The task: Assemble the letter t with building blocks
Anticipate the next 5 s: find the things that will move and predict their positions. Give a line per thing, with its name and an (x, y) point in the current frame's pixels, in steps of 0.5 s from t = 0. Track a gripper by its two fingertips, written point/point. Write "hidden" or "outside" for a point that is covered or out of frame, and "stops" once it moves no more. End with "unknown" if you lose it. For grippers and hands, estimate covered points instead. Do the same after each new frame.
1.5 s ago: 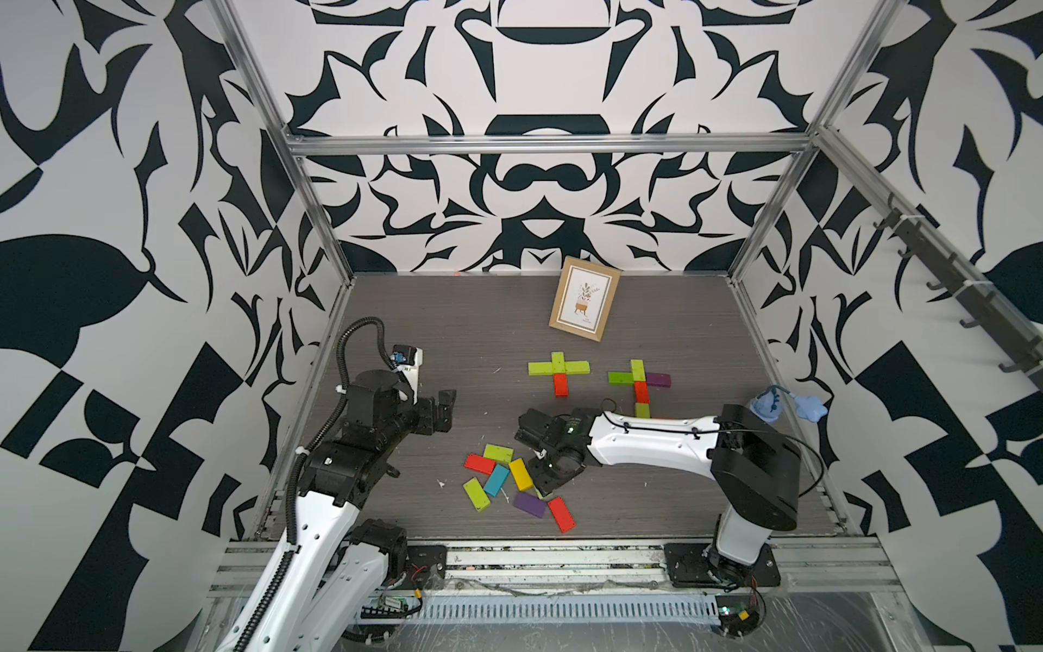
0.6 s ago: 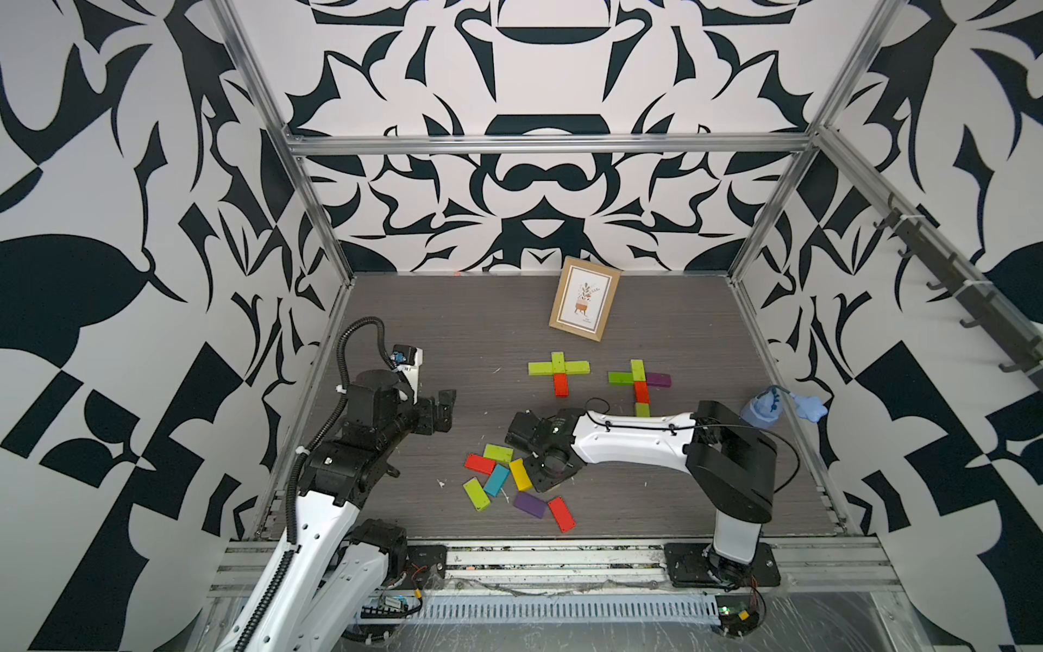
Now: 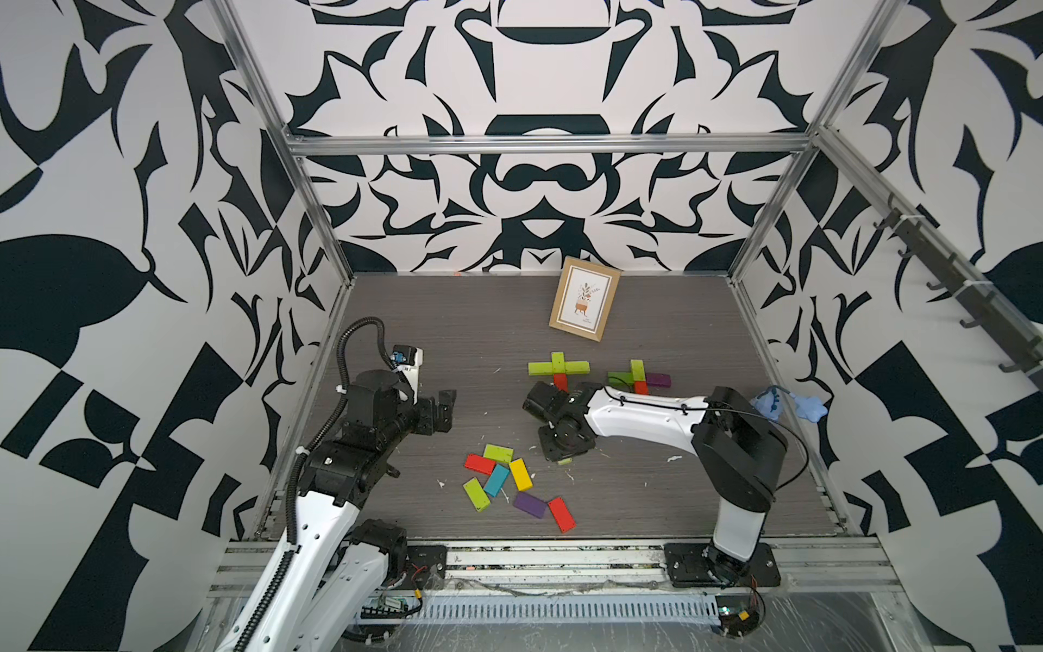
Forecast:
lime green block: (561, 452) (562, 439) (564, 427) (566, 416) (565, 413) stops
robot's right gripper: (555, 451)/(567, 448) (556, 416)/(569, 415) (557, 418)/(569, 417) (559, 415)/(571, 414) (559, 412)/(571, 411) (558, 411)/(570, 410) (558, 410)/(570, 409) (558, 410)/(570, 409) (557, 407)/(569, 407) (553, 404)/(573, 404) (544, 402)/(575, 400)

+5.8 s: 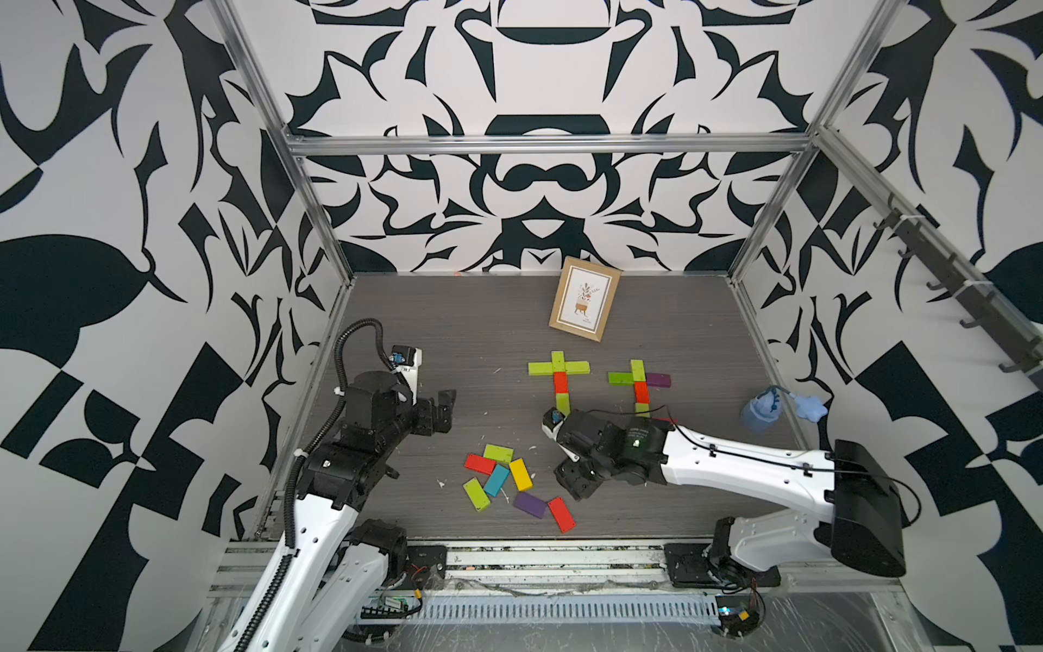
red block: (561, 513) (561, 513) hidden hidden hidden hidden (592, 411) stops
robot's right gripper: (560, 479)/(581, 457) (558, 515)/(578, 493) (556, 520)/(575, 501) (568, 511)/(577, 500) (576, 447)/(581, 434) (608, 426)/(607, 412) (597, 416)/(595, 405) (590, 417)/(588, 406) stops

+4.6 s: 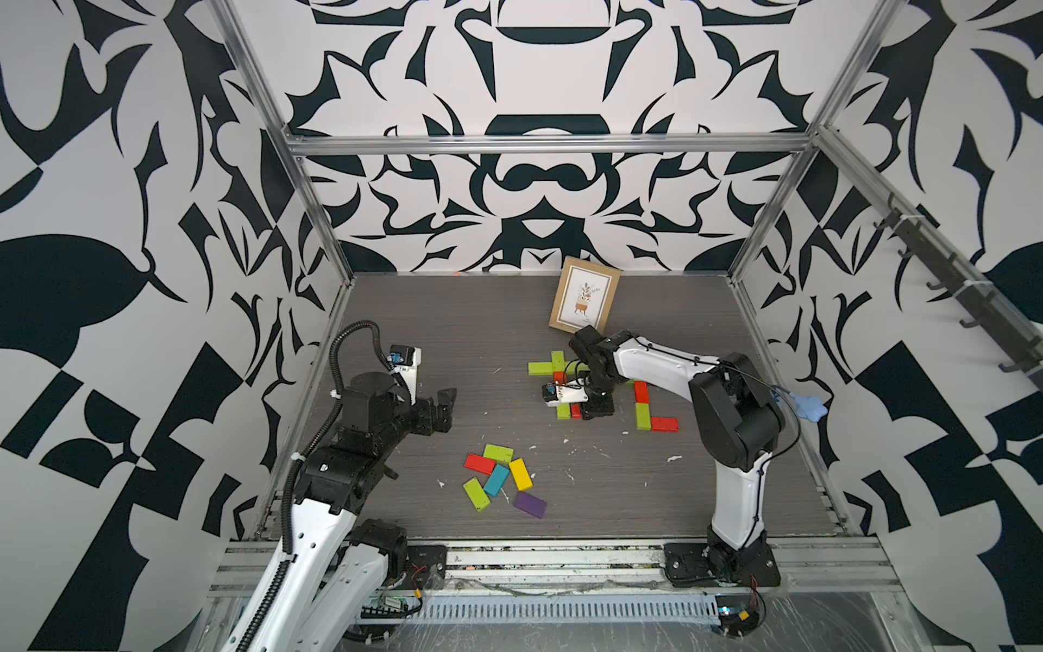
robot's left gripper: (409, 385)/(455, 392) (409, 385)/(455, 392) (409, 385)/(455, 392) (409, 385)/(455, 392) (409, 385)/(455, 392) (409, 385)/(456, 392) (413, 387)/(458, 394) (424, 385)/(466, 402) (462, 392)/(491, 428) (493, 426)/(504, 470) (496, 430)/(502, 465)
robot's right gripper: (585, 418)/(583, 408) (584, 419)/(583, 408) (584, 419)/(582, 408) (583, 419)/(581, 407) (583, 422)/(580, 404) (584, 422)/(582, 402) (583, 409)/(581, 386) (585, 404)/(589, 378) (586, 396)/(608, 363) (591, 383)/(623, 355) (601, 370)/(638, 349)

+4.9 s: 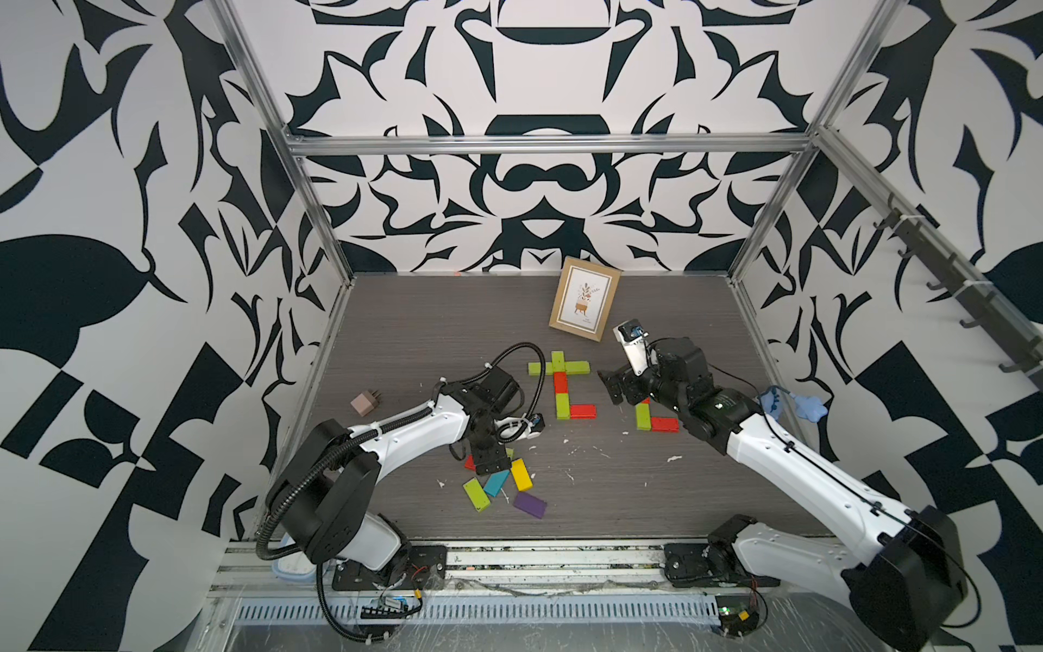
lime green block: (499, 453) hidden hidden hidden hidden (481, 344) (477, 354) (474, 362) stops
robot's left gripper: (495, 431)/(501, 469) (496, 436)/(500, 463) (499, 441)/(501, 458) (489, 400)/(495, 413) (482, 345)/(494, 351) (475, 338)/(488, 339) (472, 350)/(485, 350) (468, 360)/(481, 360) (466, 361)/(482, 360) (456, 366)/(486, 365) (460, 351)/(492, 350)
robot's right gripper: (600, 371)/(636, 349) (603, 367)/(642, 347) (605, 367)/(644, 346) (611, 364)/(651, 344) (615, 364)/(656, 345) (620, 369)/(661, 351) stops

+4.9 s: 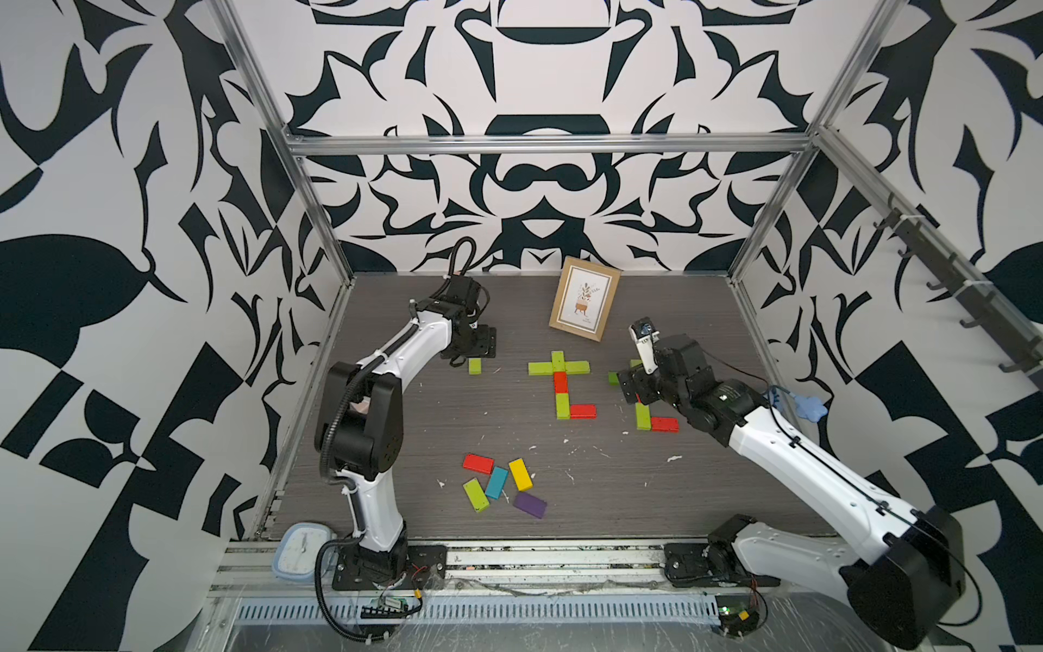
red block: (477, 465) (477, 465) (477, 465) (477, 465) (478, 464) (480, 462) (482, 460) (482, 461) (479, 457) (475, 445) (470, 433)
robot's left gripper: (460, 350)/(492, 349) (450, 378)/(484, 376) (450, 429)/(483, 420) (462, 473)/(491, 457) (471, 472)/(496, 457) (476, 465)/(498, 453) (475, 456)/(494, 449) (472, 456)/(493, 452) (472, 456)/(491, 455) (475, 457)/(490, 457) (474, 435)/(487, 438)

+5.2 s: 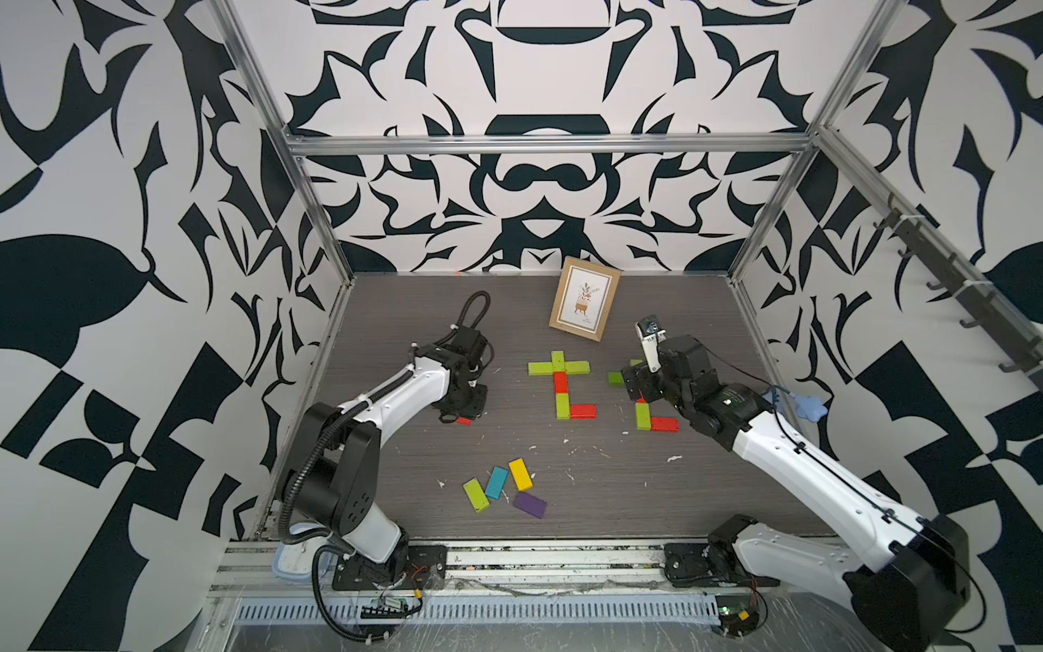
red block: (460, 416) hidden (447, 364) (450, 365) (452, 366) (455, 367) (455, 367) (455, 367) (455, 367) (456, 367) hidden
robot's left gripper: (461, 409)/(475, 412) (453, 368)/(462, 378) (444, 353)/(447, 365) (452, 355)/(452, 367) (457, 363)/(456, 375) (457, 363)/(457, 374) (458, 363)/(458, 374) stops

